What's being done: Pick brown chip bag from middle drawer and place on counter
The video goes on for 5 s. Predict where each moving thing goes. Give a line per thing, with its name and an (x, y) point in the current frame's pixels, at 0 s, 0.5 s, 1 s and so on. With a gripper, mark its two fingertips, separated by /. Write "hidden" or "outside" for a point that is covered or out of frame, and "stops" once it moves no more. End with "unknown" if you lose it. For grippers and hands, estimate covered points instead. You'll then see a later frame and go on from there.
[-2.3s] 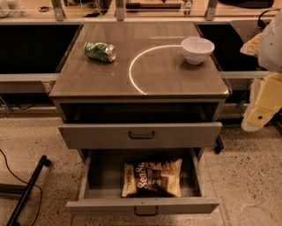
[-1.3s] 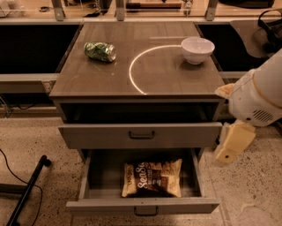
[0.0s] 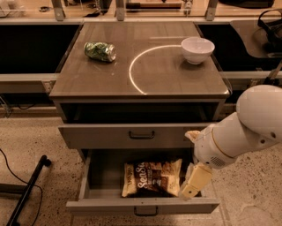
robot gripper: (182, 198)/(185, 134) (180, 201)/(186, 144) (172, 202)/(180, 152) (164, 202)/(173, 157) (161, 201)/(171, 157) (158, 200)/(169, 157) (154, 195)/(166, 155) (151, 191)/(164, 153) (149, 189)/(163, 152) (147, 189)/(160, 154) (146, 188)/(158, 157)

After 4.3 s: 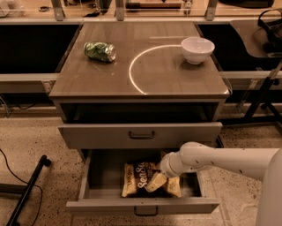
brown chip bag: (152, 178) (152, 178) (152, 178) (153, 178) (153, 178) (159, 179) (163, 179) (164, 181) (165, 177) (167, 167) (171, 146)
robot gripper: (147, 189)/(161, 153) (146, 188)/(159, 156) (147, 186)/(157, 160) (149, 182)/(156, 164) (151, 178)/(154, 169) (160, 179)/(162, 169) (165, 180)/(167, 170) (167, 181)/(169, 170) (170, 177)/(171, 165) (174, 168)/(173, 155) (178, 148)/(178, 134)

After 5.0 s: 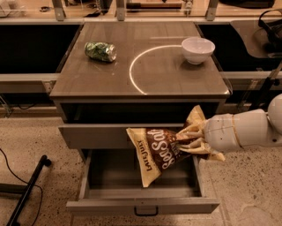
brown chip bag: (171, 146) (171, 139) (168, 120) (165, 94) (161, 68) (158, 58) (154, 57) (148, 58) (143, 58) (141, 59) (141, 61)
robot gripper: (178, 148)/(178, 134) (179, 142)/(179, 127) (177, 122)/(177, 107) (173, 95)/(174, 80) (169, 68)/(172, 54) (162, 57)/(166, 43) (156, 55)/(161, 42) (150, 55)/(156, 43) (144, 55)/(150, 43) (139, 56)/(146, 42) (135, 59)/(143, 39)

